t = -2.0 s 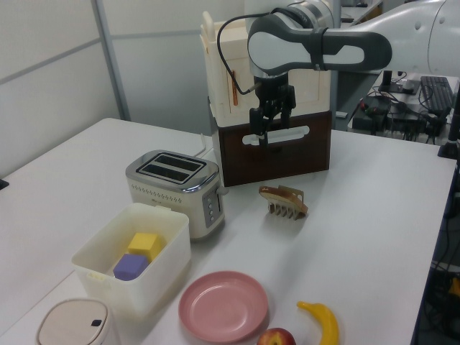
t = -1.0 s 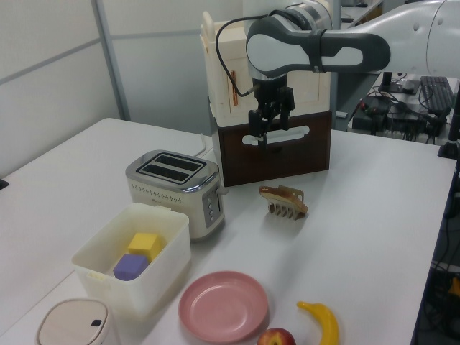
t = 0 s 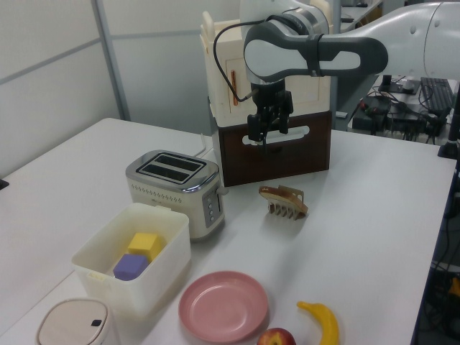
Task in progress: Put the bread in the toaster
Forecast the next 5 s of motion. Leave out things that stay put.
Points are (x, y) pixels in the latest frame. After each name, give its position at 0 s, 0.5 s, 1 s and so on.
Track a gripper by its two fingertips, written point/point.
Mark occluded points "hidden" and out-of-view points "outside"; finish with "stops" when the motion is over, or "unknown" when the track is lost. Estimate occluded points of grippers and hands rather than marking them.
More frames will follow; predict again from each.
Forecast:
slice of bread: (284, 202) (284, 202) (284, 202) (284, 202) (284, 202) (284, 202) (284, 202) (284, 202) (284, 202) (282, 197) (277, 179)
gripper: (283, 133)/(263, 151) (286, 142)/(267, 161) (285, 151)/(267, 170) (283, 168)/(266, 187) (282, 177)/(269, 195) (279, 186)/(274, 193) (281, 181)/(272, 195) (283, 182)/(272, 197) (280, 189)/(277, 194) (279, 187)/(277, 189) (275, 166)/(273, 169)

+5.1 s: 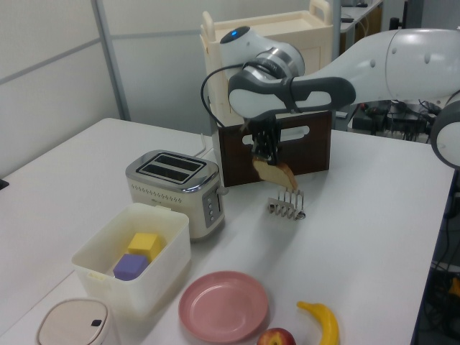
slice of bread: (275, 174) (254, 150) (218, 130) (180, 120) (171, 136) (171, 146) (178, 153) (182, 154) (181, 154) (175, 160) (176, 164)
gripper: (274, 161)/(272, 164) (255, 140)/(252, 142) (218, 119)/(216, 120) (184, 114)/(182, 114) (172, 131)/(170, 132) (174, 143)/(172, 143) (186, 158)/(185, 159) (189, 156)/(187, 157) (194, 148)/(190, 149) (201, 145)/(186, 149) (205, 139)/(183, 146)

